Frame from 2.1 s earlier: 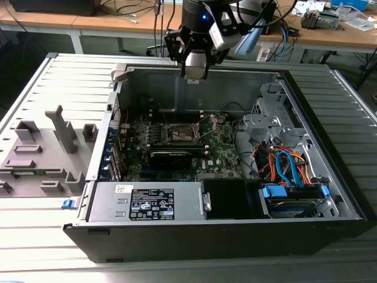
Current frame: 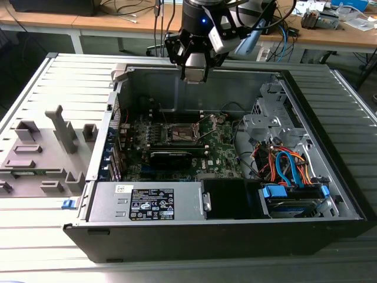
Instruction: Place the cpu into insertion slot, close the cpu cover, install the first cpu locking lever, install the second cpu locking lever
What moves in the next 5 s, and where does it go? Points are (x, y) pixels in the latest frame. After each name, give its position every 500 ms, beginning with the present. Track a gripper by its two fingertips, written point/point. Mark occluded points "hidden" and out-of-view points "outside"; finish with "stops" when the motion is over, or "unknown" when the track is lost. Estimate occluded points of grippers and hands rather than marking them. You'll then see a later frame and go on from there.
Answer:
silver CPU chip: (194, 75) (194, 77) (194, 78) (194, 79) (194, 80) (194, 80) (193, 81) stops
gripper: (203, 79)/(184, 78) (203, 80)/(184, 79) (203, 81)/(184, 80) (202, 83)/(184, 82) (202, 84)/(184, 82) (202, 84)/(184, 83) stops

